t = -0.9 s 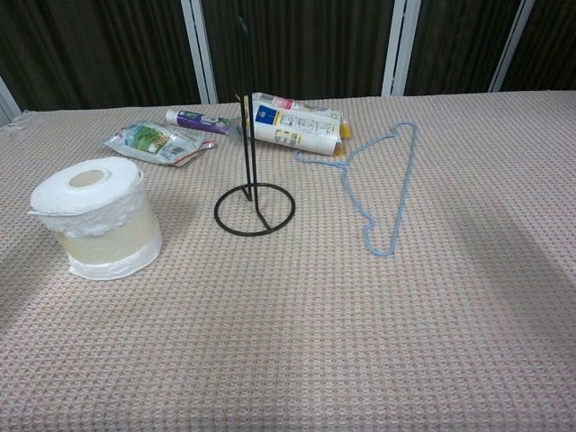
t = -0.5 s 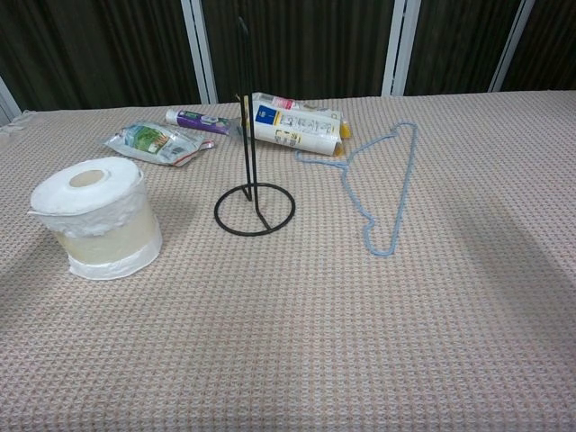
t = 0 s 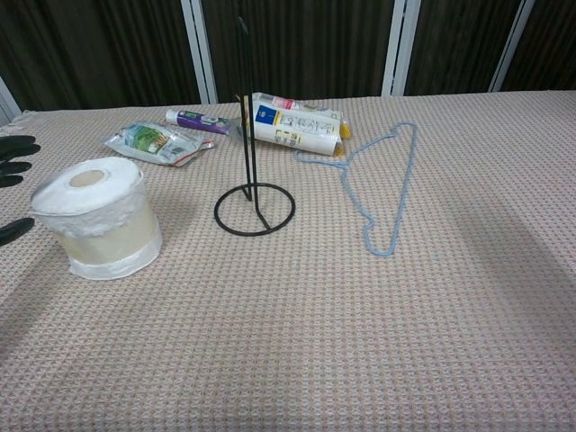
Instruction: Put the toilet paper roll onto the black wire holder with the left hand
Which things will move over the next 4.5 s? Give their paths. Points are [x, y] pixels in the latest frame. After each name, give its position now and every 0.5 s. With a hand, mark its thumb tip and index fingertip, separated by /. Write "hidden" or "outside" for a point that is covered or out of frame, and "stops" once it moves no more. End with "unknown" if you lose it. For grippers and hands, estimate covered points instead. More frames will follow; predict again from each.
white toilet paper roll: [101, 219] [102, 218] [107, 216] [103, 183] [77, 59] hidden hidden [235, 10] [248, 105] [255, 171]
left black five-fingered robot hand: [32, 221]/[34, 139] [79, 224]/[75, 149] [101, 213]/[95, 150] [95, 176]/[95, 126] [52, 38]/[52, 0] outside outside outside [221, 2]/[220, 0] [142, 76]/[149, 18]

